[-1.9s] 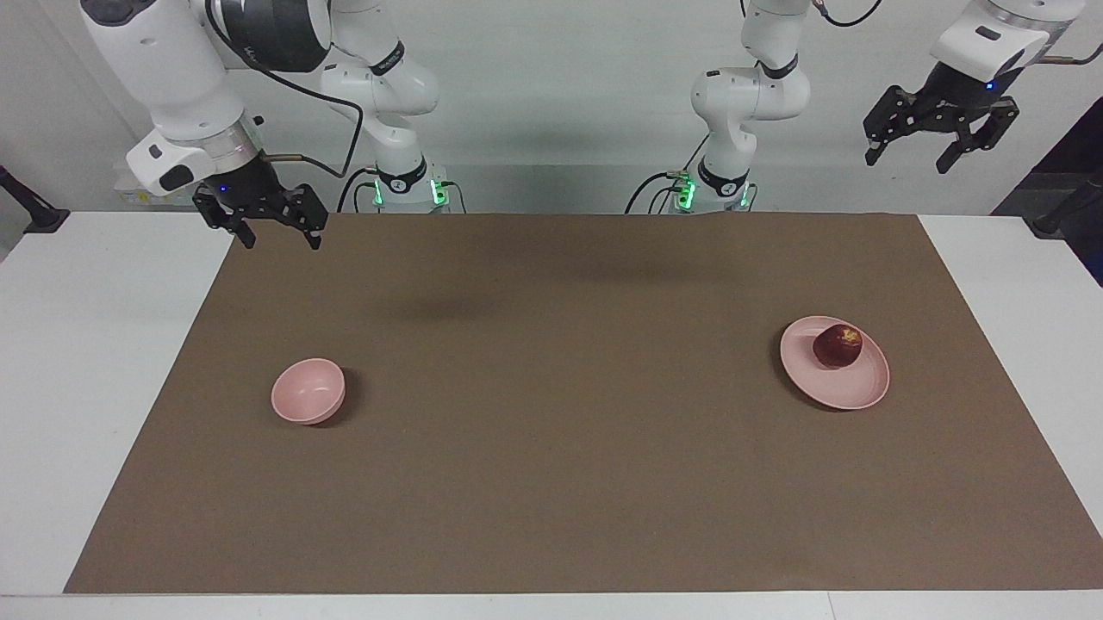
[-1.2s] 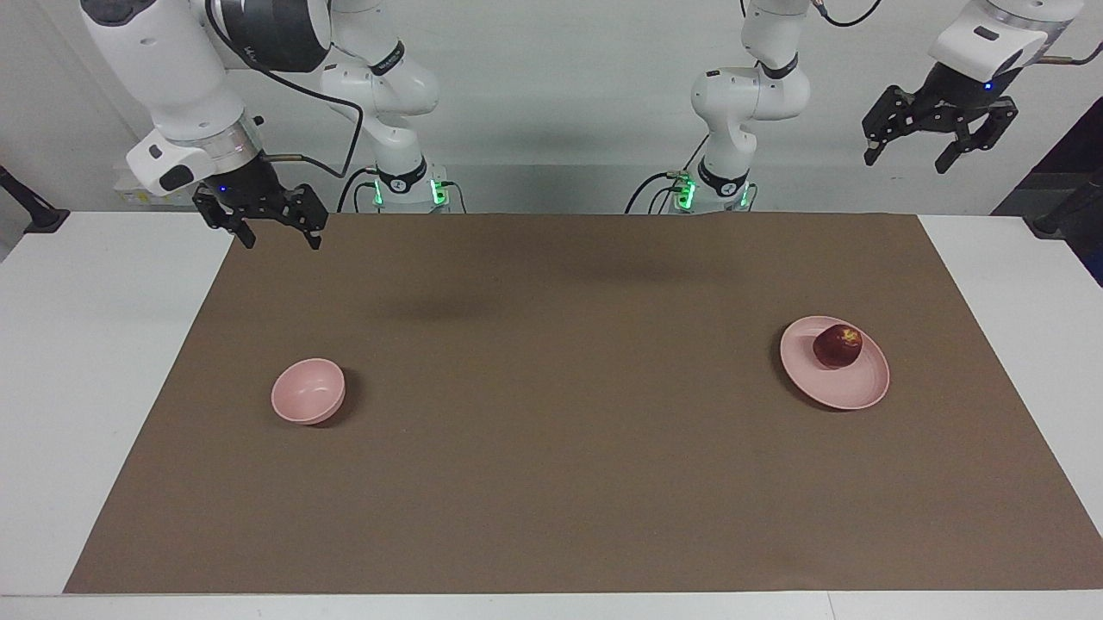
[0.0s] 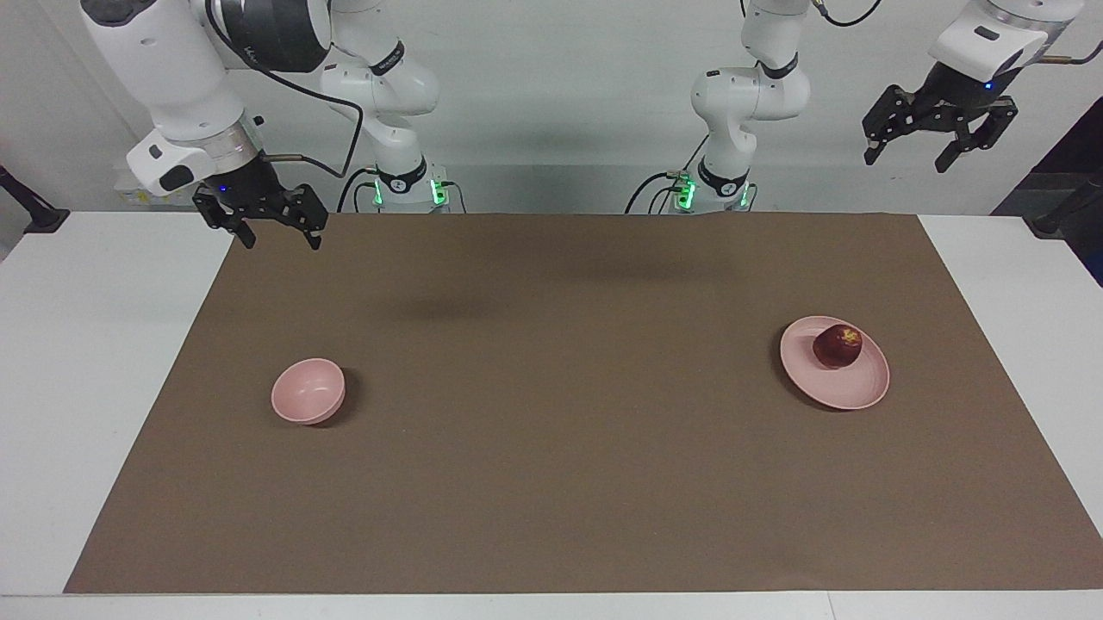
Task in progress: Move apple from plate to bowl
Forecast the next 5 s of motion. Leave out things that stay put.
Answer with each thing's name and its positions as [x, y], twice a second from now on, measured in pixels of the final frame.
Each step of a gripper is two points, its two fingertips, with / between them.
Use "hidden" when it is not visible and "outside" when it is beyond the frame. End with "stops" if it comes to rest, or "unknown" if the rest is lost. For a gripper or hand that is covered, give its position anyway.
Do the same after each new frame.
red apple: [838, 346] [838, 346] [838, 346] [838, 346] [838, 346] [838, 346] [838, 346] [838, 346] [822, 338] [733, 326] [653, 310]
robot's left gripper: [871, 160]/[938, 166] [870, 168]/[935, 174] [869, 220]/[931, 226] [846, 286]/[902, 295] [821, 316]/[872, 327] [821, 342]/[870, 350] [820, 342]/[858, 349] [820, 341]/[858, 347] [774, 327]/[809, 334] [710, 318]/[737, 330] [646, 299]/[665, 314]
robot's right gripper: [254, 243]/[315, 244] [254, 243]/[315, 244] [254, 243]/[315, 244] [255, 243]/[316, 244] [256, 243]/[316, 244] [256, 243]/[317, 244] [252, 242]/[313, 244] [251, 233]/[310, 237] [318, 242]/[361, 257] [398, 278]/[426, 304] [470, 292]/[484, 328]

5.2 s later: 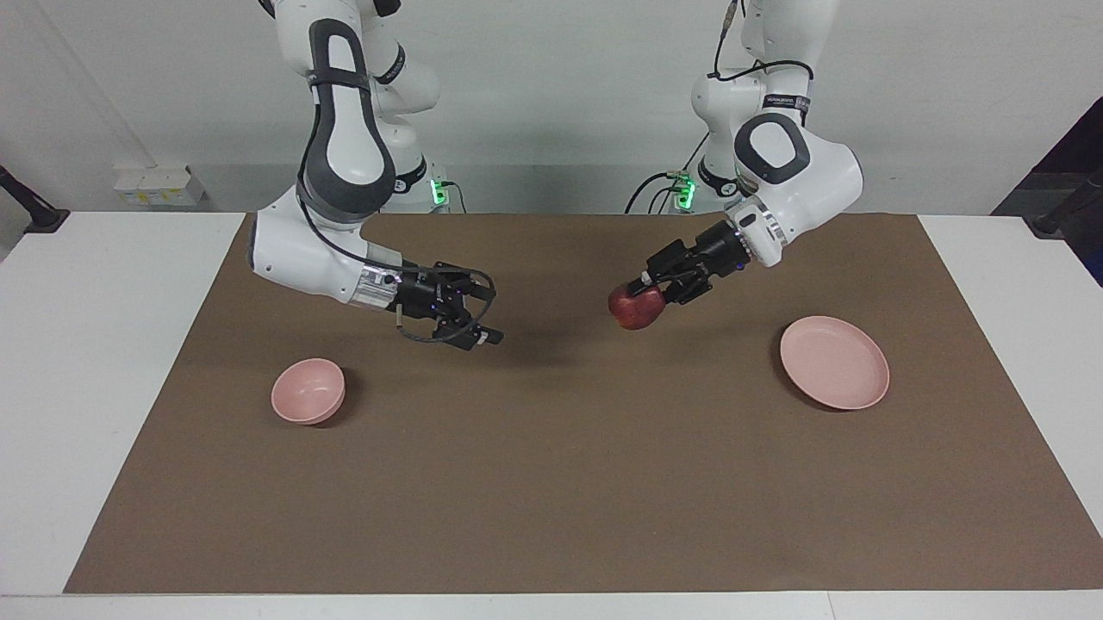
red apple: [636, 305] [606, 302] [597, 304] [594, 303] [588, 300] [586, 302] [562, 314] [487, 340] [385, 368] [320, 378] [292, 381]
robot's left gripper: [632, 294]/[648, 309] [604, 288]/[616, 303] [593, 289]/[606, 305] [583, 288]/[597, 304] [581, 290]/[595, 306] [580, 285]/[596, 304] [585, 281]/[602, 302] [625, 305]/[653, 325] [694, 321]/[735, 337] [794, 297]/[849, 309] [842, 210]/[905, 223]
robot's right gripper: [488, 296]/[497, 334] [550, 302]/[553, 342] [571, 292]/[574, 332] [586, 287]/[589, 328] [595, 287]/[598, 321] [594, 289]/[596, 322] [552, 312]/[556, 343] [468, 342]/[478, 370] [386, 364]/[406, 388] [290, 373]/[318, 391] [292, 372]/[320, 389]

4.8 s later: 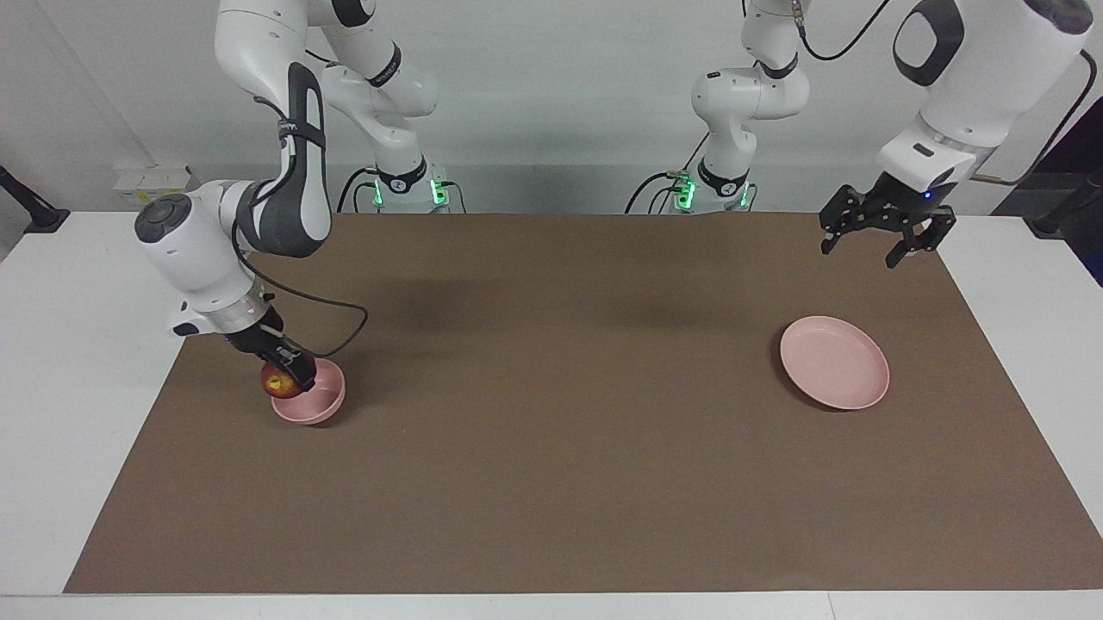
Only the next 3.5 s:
red apple: [286, 375] [306, 391] [314, 394] stops
robot's left gripper: [832, 231]/[893, 245] [864, 184]/[927, 196] [868, 173]/[930, 181] [875, 174]/[938, 178] stops
robot's right gripper: [285, 369]/[313, 386] [295, 380]/[326, 398] [267, 364]/[311, 378] [237, 311]/[290, 320] [230, 242]/[286, 250] stops

